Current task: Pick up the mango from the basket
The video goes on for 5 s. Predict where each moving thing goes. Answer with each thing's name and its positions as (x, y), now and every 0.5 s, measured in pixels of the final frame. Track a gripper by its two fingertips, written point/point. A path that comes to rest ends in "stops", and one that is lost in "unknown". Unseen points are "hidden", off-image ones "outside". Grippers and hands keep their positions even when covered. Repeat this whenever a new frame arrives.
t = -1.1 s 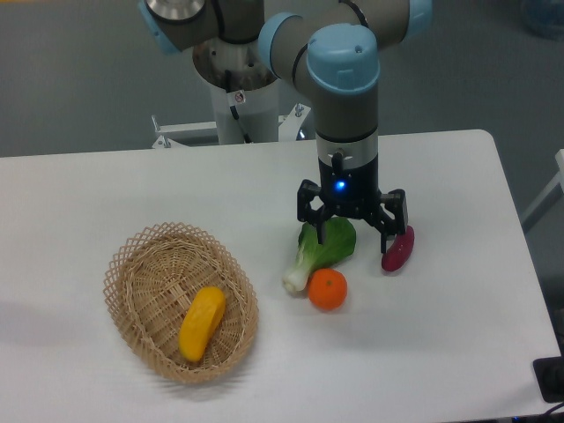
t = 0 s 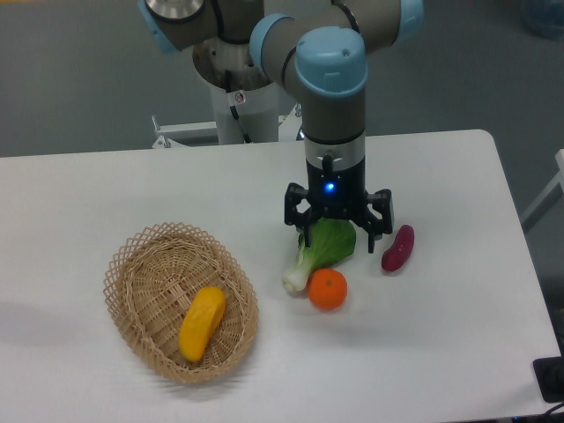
yellow mango: (202, 323) (202, 323) (202, 323) (202, 323) (202, 323) (202, 323) (205, 323) (218, 323) (251, 318) (343, 289) (397, 266)
gripper: (371, 248)/(313, 242) (333, 254)/(278, 248) (272, 283)/(219, 279) (237, 307)/(187, 299) (225, 317)/(177, 306) (221, 322)/(174, 311) (219, 323)/(181, 314) (209, 323)/(192, 318) (263, 311)/(242, 307) (361, 283)/(338, 278) (435, 250)/(412, 244)

